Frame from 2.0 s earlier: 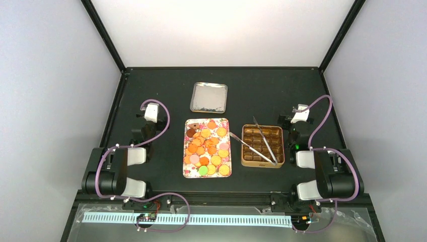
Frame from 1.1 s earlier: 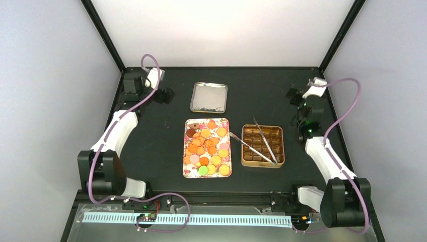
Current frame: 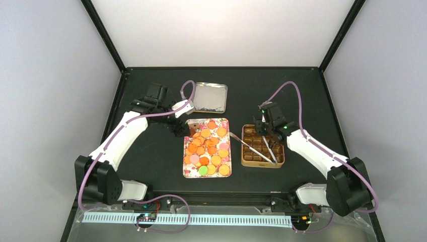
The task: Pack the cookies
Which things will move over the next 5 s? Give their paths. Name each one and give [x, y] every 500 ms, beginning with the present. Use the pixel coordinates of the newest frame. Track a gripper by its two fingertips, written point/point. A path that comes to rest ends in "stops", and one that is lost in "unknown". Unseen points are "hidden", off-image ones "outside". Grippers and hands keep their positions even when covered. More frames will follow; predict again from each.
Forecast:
metal tongs with white handle: [259, 143] [255, 143] [241, 139] [225, 131] [218, 128] [217, 127] [212, 122] [206, 111] [206, 110] [207, 111] [210, 104]
gold compartment tin: [262, 146] [262, 146] [262, 146] [262, 146] [262, 146] [262, 146] [262, 146] [262, 146] [262, 146] [253, 147] [248, 148]
left gripper: [184, 136]/[191, 132] [187, 137]/[195, 134] [189, 133]/[197, 131] [189, 136]/[197, 135] [193, 134]/[200, 130] [196, 134]/[202, 131] [196, 130]/[202, 127] [195, 119]/[200, 116] [194, 116]/[199, 114] [195, 118]/[200, 115] [198, 109]/[201, 106]
right gripper: [257, 133]/[264, 134] [257, 138]/[263, 137] [240, 134]/[245, 132] [223, 130]/[229, 126] [215, 128]/[220, 124] [214, 127]/[219, 124] [224, 122]/[229, 116] [260, 118]/[262, 109] [272, 131]/[276, 120] [260, 130]/[267, 120] [255, 124]/[258, 115]

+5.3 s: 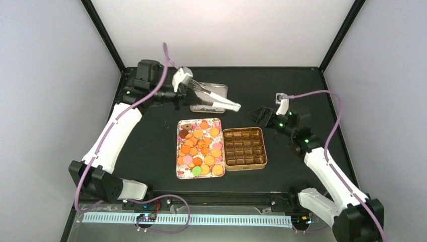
metal tongs with white handle: [212, 100] [218, 86] [221, 81] [222, 80] [222, 80] [218, 102] [215, 116] [214, 116] [213, 112] [212, 110] [211, 114]
left gripper: [200, 104]/[202, 99] [203, 89]/[204, 84] [202, 83]/[204, 80] [201, 82]/[202, 79] [201, 83]/[203, 80] [202, 107]/[201, 94] [200, 131]/[202, 120] [201, 137]/[205, 132] [205, 135]/[207, 132] [205, 132]/[207, 130] [203, 136]/[205, 133]
right gripper: [252, 120]/[252, 111] [240, 109]/[243, 105] [225, 91]/[230, 85] [224, 85]/[229, 78] [225, 83]/[226, 72] [220, 101]/[219, 90] [216, 113]/[214, 104] [216, 112]/[213, 104] [216, 113]/[213, 102] [219, 114]/[225, 94] [218, 120]/[221, 97]

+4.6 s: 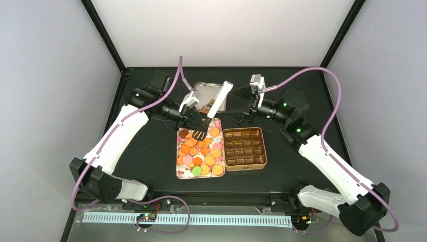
metal tongs with white handle: [212, 109] [210, 116] [211, 115] [211, 114] [211, 112] [214, 115] [210, 121] [199, 124] [204, 127] stops
left gripper: [206, 132]/[207, 129] [202, 137]/[204, 134] [202, 136]/[204, 134] [202, 135]/[204, 133] [202, 133]/[204, 130] [201, 133]/[204, 121] [162, 138]/[171, 136] [162, 142]/[170, 140] [170, 144]/[176, 141] [177, 142]/[182, 140] [171, 136]/[177, 134]
right gripper: [220, 114]/[229, 92] [217, 122]/[218, 98] [214, 120]/[216, 100] [211, 118]/[212, 101] [210, 115]/[212, 102] [212, 116]/[216, 109] [207, 121]/[212, 116] [196, 124]/[202, 121] [201, 127]/[207, 124] [204, 127]/[210, 125] [200, 126]/[207, 124]

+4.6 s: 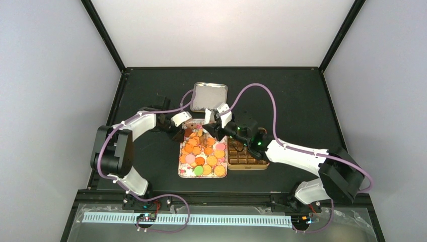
metal tongs with white handle: [206, 128] [202, 126] [198, 124] [200, 122] [213, 123] [227, 123] [235, 123] [235, 122] [227, 123] [205, 128] [189, 133]
small orange cookie: [193, 135] [193, 135] [193, 135] [198, 135] [211, 134] [223, 133] [232, 133] stops
left gripper: [178, 142]/[183, 139] [168, 134]/[175, 132] [158, 126]/[166, 124] [152, 121]/[160, 120] [153, 121]/[161, 119] [153, 121]/[161, 119] [154, 121]/[162, 119] [154, 121]/[162, 119] stops
right gripper: [204, 127]/[210, 125] [199, 126]/[206, 124] [194, 125]/[201, 122] [196, 125]/[203, 122] [210, 124]/[217, 122] [224, 123]/[231, 122] [233, 123]/[240, 121] [233, 122]/[240, 121] [224, 124]/[231, 122] [201, 130]/[209, 127] [184, 135]/[192, 132]

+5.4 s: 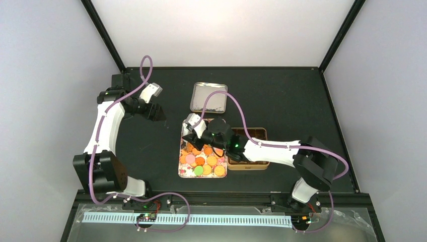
metal tongs with white handle: [187, 136] [187, 137] [189, 133] [190, 130] [190, 132] [199, 129] [226, 122] [243, 119] stops
round orange cookie: [193, 142] [193, 142] [193, 142] [193, 142] [193, 142] [200, 140] [224, 130] [240, 129] [242, 132] stops
right gripper: [183, 138]/[191, 134] [183, 138]/[191, 135] [185, 134]/[193, 131] [187, 131]/[194, 128] [187, 133]/[194, 130] [196, 130]/[203, 128] [224, 121]/[232, 121] [241, 117]/[248, 118] stops

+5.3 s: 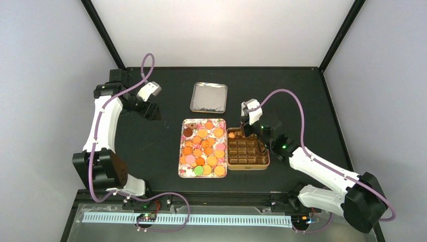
metal tongs with white handle: [243, 121] [242, 121] [236, 121] [206, 133] [185, 144] [185, 143] [187, 140] [194, 134] [197, 132] [197, 135] [201, 142]
left gripper: [153, 120]/[161, 118] [153, 120]/[161, 118] [153, 119]/[160, 117] [148, 116]/[155, 113] [146, 114]/[154, 110] [147, 115]/[154, 110] stops
right gripper: [240, 120]/[247, 120] [240, 120]/[246, 120] [234, 121]/[240, 120] [202, 135]/[209, 132] [181, 146]/[189, 142] [181, 146]/[188, 142] [183, 144]/[191, 139] [190, 136]/[197, 133] [193, 134]/[201, 131] [193, 138]/[201, 134] [196, 146]/[204, 142]

